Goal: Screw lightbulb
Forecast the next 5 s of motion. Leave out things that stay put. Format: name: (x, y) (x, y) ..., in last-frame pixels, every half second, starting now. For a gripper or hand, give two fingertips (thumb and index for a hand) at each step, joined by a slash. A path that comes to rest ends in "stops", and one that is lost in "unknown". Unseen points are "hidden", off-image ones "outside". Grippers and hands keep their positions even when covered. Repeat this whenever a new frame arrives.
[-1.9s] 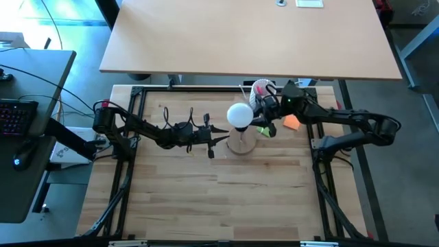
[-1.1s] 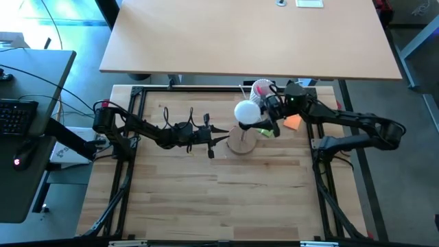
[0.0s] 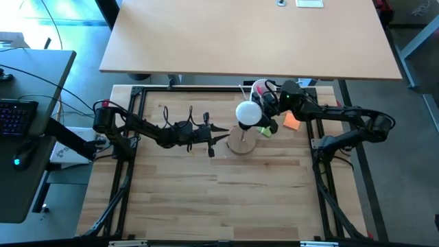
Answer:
robot's right gripper: (246, 124)/(241, 116) (242, 121)/(240, 116) (238, 122)/(239, 116) (242, 118)/(246, 113) (240, 121)/(245, 114) (244, 125)/(249, 115) (249, 124)/(249, 113) (249, 123)/(244, 114) (247, 120)/(243, 114) (241, 119)/(240, 113) (241, 117)/(243, 111)

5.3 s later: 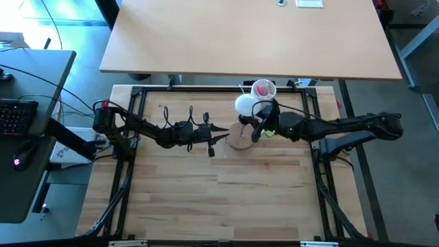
robot's right gripper: (243, 116)/(247, 111) (241, 118)/(246, 112) (244, 118)/(250, 110) (254, 127)/(255, 117) (249, 120)/(246, 110) (247, 118)/(243, 110) (243, 116)/(242, 111) (240, 118)/(240, 112) (242, 116)/(246, 111) (244, 114)/(248, 110) (242, 118)/(249, 111)

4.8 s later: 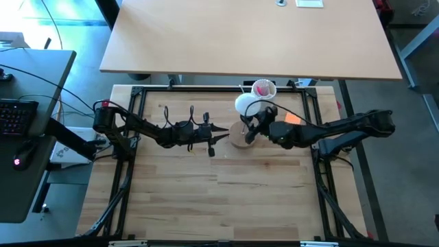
robot's left gripper: (229, 130)/(230, 133) (229, 130)/(229, 134) (229, 130)/(229, 134) (229, 132)/(229, 136) (229, 133)/(229, 136) (229, 133)/(229, 137) (229, 133)/(229, 137) (229, 133)/(229, 137) (237, 127)/(238, 134) (248, 127)/(248, 134) (250, 123)/(250, 129)
robot's right gripper: (243, 117)/(248, 111) (246, 115)/(252, 107) (248, 128)/(253, 120) (253, 145)/(257, 137) (253, 144)/(256, 135) (260, 138)/(261, 130) (262, 127)/(264, 118) (258, 126)/(262, 116) (259, 138)/(264, 128) stops

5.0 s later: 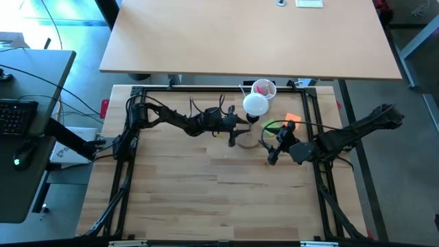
white light bulb: (256, 105) (256, 105) (251, 110) (237, 113) (223, 115) stops
lamp stand with round wooden base: (248, 130) (250, 130) (247, 132) (236, 134) (224, 136) (221, 136) stops
robot's left gripper: (250, 123)/(250, 129) (254, 124)/(254, 128) (251, 127)/(251, 128) (234, 126)/(235, 128) (225, 132)/(225, 134) (221, 134)/(222, 137) (213, 137)/(214, 144) (198, 131)/(200, 138) (205, 112)/(206, 120) (217, 111)/(217, 119) (220, 115)/(219, 124)
robot's right gripper: (259, 139)/(266, 129) (258, 140)/(264, 129) (257, 139)/(264, 129) (255, 141)/(261, 130) (254, 140)/(260, 130) (252, 140)/(259, 130) (235, 139)/(242, 128) (229, 137)/(235, 125) (226, 132)/(231, 120) (226, 126)/(229, 116) (221, 123)/(225, 113)

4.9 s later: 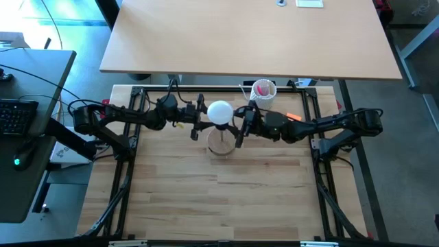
robot's left gripper: (220, 115)/(219, 123) (222, 120)/(220, 129) (222, 124)/(220, 132) (221, 125)/(220, 133) (222, 129)/(220, 137) (220, 127)/(220, 135) (218, 123)/(219, 131) (226, 123)/(227, 131) (230, 126)/(230, 128) (229, 129)/(229, 130) (229, 136)/(229, 137)

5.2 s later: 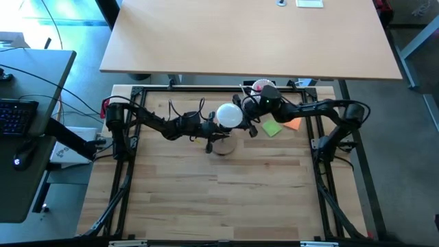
white light bulb: (229, 115) (226, 115) (225, 115) stops
human hand: outside outside (417, 109)/(415, 116) (427, 63)/(425, 69) (420, 40)/(418, 47) outside outside outside outside outside outside
robot's right gripper: (227, 126)/(223, 119) (225, 127)/(221, 119) (225, 126)/(222, 115) (227, 131)/(230, 119) (219, 129)/(228, 120) (218, 118)/(226, 112) (217, 117)/(222, 112) (216, 118)/(217, 112) (223, 122)/(221, 115) (221, 126)/(218, 120) (223, 126)/(218, 117)

